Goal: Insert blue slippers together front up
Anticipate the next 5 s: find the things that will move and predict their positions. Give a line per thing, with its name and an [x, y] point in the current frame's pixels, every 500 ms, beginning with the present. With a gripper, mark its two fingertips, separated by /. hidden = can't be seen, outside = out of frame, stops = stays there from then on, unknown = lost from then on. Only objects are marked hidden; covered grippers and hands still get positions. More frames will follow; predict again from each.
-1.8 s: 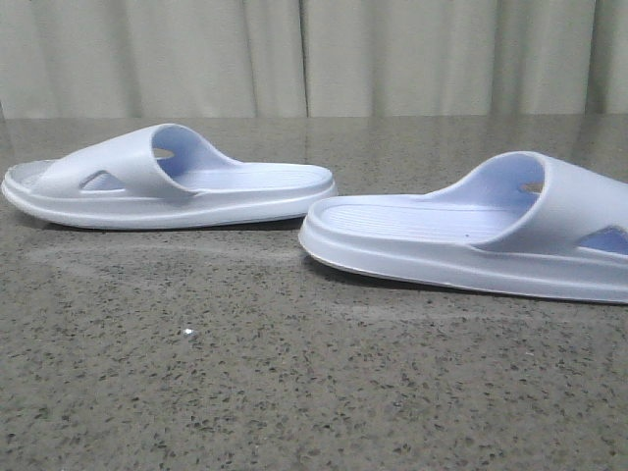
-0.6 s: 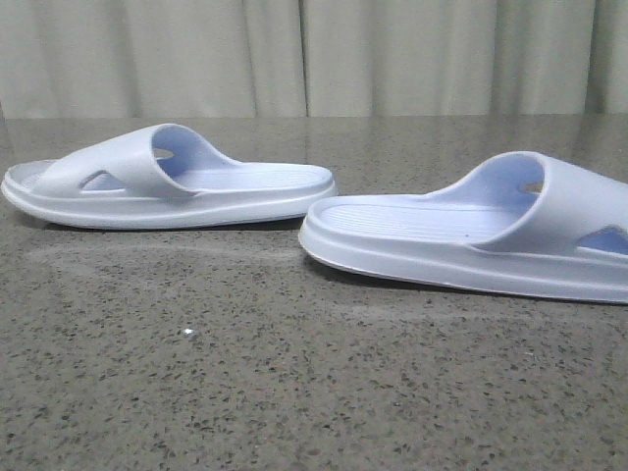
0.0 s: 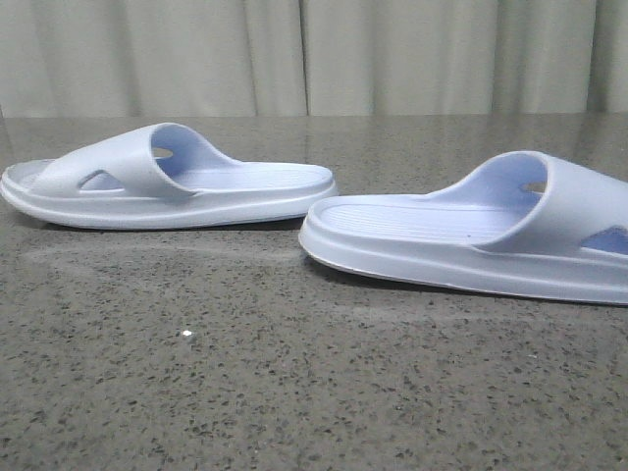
light blue slipper: [169, 184] [169, 184] [169, 184] [169, 184] [169, 184] [169, 184] [169, 184] [169, 184] [154, 184] [134, 164] [122, 167]
light blue slipper: [512, 235] [512, 235] [512, 235] [512, 235] [512, 235] [502, 233] [499, 233] [499, 233] [499, 233] [497, 168] [486, 102]
left gripper: outside outside outside outside outside outside [24, 138]/[0, 191] [53, 150]/[17, 189] [36, 159]/[6, 189] outside outside

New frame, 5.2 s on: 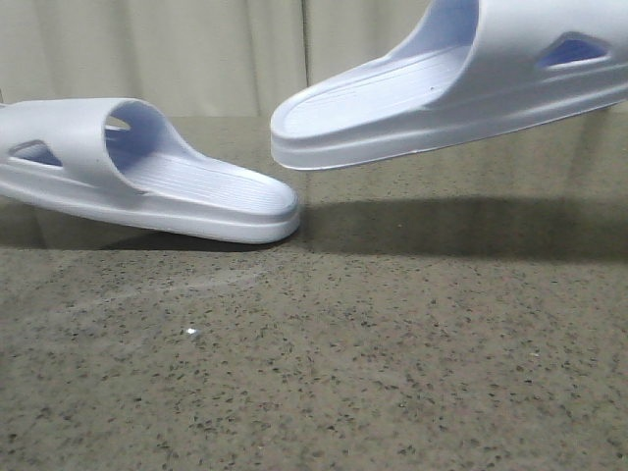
light blue slipper: [120, 176] [162, 104] [178, 92] [179, 136] [191, 121] [230, 175] [245, 197] stops
light blue slipper: [480, 79] [439, 60] [381, 68] [304, 117] [334, 81] [349, 128] [356, 147] [358, 148] stops
left gripper: outside [9, 38]/[0, 71] [25, 17]/[0, 47] [71, 41]/[35, 63] [59, 56]/[24, 80] [108, 104]/[67, 141] outside outside outside outside outside
right gripper: outside [603, 20]/[626, 57] [530, 46]/[563, 77] [403, 109]/[432, 126] [433, 48]/[471, 98] [480, 53]/[505, 97] outside outside outside outside outside

